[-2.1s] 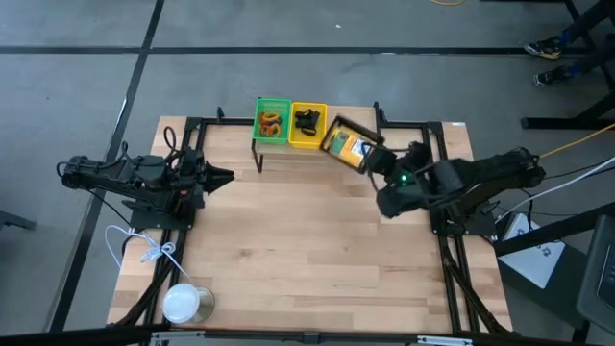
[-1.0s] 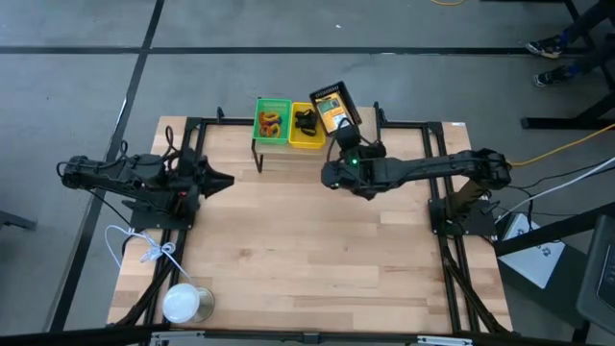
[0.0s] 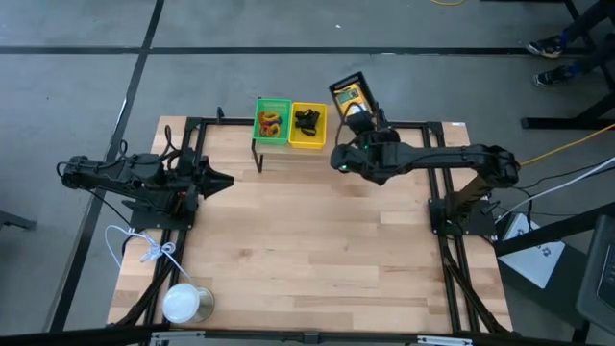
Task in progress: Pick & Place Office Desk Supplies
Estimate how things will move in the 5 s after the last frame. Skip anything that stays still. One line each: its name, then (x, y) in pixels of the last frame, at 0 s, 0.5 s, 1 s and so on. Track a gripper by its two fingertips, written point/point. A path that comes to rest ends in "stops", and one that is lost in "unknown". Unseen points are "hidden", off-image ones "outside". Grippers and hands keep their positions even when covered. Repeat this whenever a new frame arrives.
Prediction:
black basket with yellow package: (354, 100) (362, 97) (362, 105) (323, 171) (314, 230) (315, 283) (319, 288) stops
robot's left gripper: (236, 181)/(235, 184) (236, 178)/(236, 181) (236, 178)/(236, 181) (237, 178)/(236, 182) (240, 180)/(240, 183) (249, 192)/(249, 195) (246, 178)/(246, 181) (224, 165)/(223, 168) (228, 170)/(227, 173) stops
robot's right gripper: (364, 117)/(364, 117) (376, 114)/(376, 114) (381, 120)/(381, 120) (347, 173)/(347, 173) (335, 261)/(335, 261) (338, 277)/(338, 277) (338, 282)/(345, 283) (344, 276)/(356, 271) (323, 249)/(326, 236) (322, 280)/(321, 267) (316, 273)/(317, 266)

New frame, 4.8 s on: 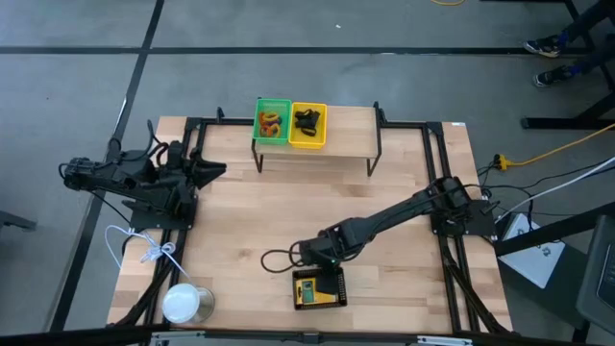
black basket with yellow package: (319, 288) (316, 290) (316, 290) (316, 288) (306, 273) (324, 202) (345, 134) (348, 128) (350, 122) stops
robot's right gripper: (319, 279)/(319, 267) (318, 273)/(318, 272) (316, 276)/(318, 265) (318, 273)/(319, 270) (314, 264)/(314, 263) (321, 183)/(321, 182) (360, 133)/(360, 133) (375, 124)/(375, 124) (363, 123)/(363, 123) stops

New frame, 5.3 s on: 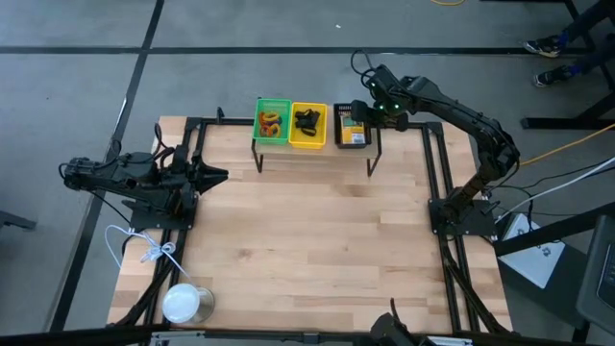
robot's left gripper: (230, 174)/(230, 177) (230, 174)/(230, 178) (230, 174)/(230, 178) (226, 172)/(225, 176) (186, 147)/(183, 152) (169, 141)/(165, 145) (164, 154)/(160, 160) (192, 169)/(190, 174) (225, 193)/(223, 197) (238, 203)/(236, 207) (241, 206)/(239, 210)
robot's right gripper: (366, 126)/(366, 126) (365, 127)/(366, 127) (358, 125)/(369, 128) (363, 109)/(374, 113) (385, 100)/(382, 91) (375, 154)/(369, 140) (396, 199)/(386, 176) (453, 212)/(438, 192) (460, 214)/(446, 197) (418, 227)/(408, 212) (401, 235)/(393, 222)

